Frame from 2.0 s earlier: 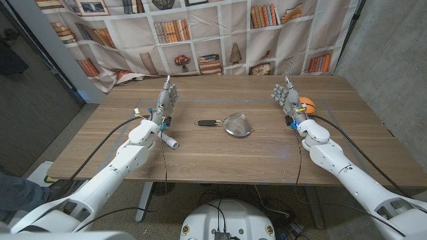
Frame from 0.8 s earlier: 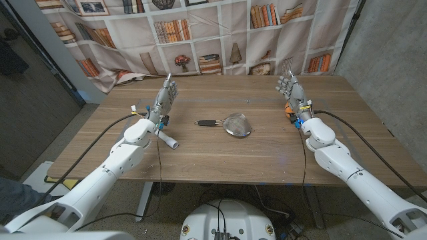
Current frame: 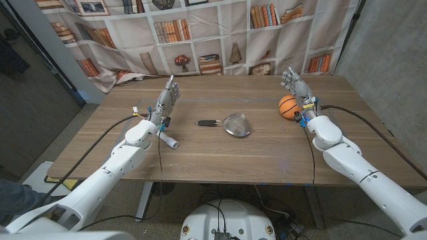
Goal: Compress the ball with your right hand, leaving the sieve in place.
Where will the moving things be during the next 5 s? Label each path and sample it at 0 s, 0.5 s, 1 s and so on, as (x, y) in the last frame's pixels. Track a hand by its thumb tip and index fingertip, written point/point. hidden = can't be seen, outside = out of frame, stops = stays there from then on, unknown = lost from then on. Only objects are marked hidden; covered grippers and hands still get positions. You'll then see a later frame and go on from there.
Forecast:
right robot hand: (290, 67)/(283, 73) (287, 66)/(284, 70) (285, 67)/(287, 69) (284, 69)/(291, 69) (284, 72)/(294, 69) (283, 74)/(295, 69) (282, 78)/(295, 72) (281, 84)/(294, 77) (280, 89)/(293, 82) (279, 93)/(293, 86) (278, 96)/(292, 90)

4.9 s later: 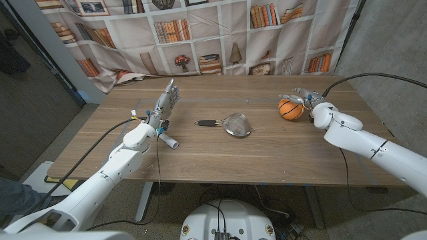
small orange basketball: (291, 107) (291, 107) (290, 108) (290, 108) (289, 105) (289, 98) (289, 92) stops
right robot hand: (278, 95)/(292, 89) (278, 99)/(292, 92) (278, 103)/(290, 94) (278, 107)/(288, 94) (278, 106)/(287, 91) (278, 98)/(287, 83) (277, 93)/(288, 77) stops

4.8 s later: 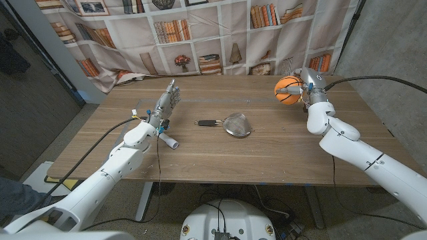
small orange basketball: (289, 90) (289, 91) (289, 93) (291, 96) (293, 99) (295, 102) stops
right robot hand: (277, 91)/(288, 75) (276, 91)/(289, 76) (277, 93)/(290, 78) (279, 95)/(292, 81) (281, 98)/(294, 85) (282, 101)/(295, 89) (283, 102)/(295, 91) (284, 101)/(296, 90) (285, 99)/(297, 89) (286, 97)/(298, 86) (283, 92)/(296, 82)

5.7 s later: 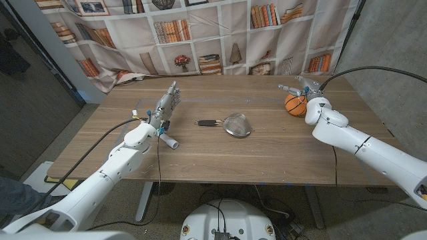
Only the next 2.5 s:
right robot hand: (278, 85)/(295, 77) (279, 73)/(292, 68) (281, 63)/(288, 63) (284, 64)/(283, 71) (287, 68)/(280, 74) (288, 71)/(279, 76)

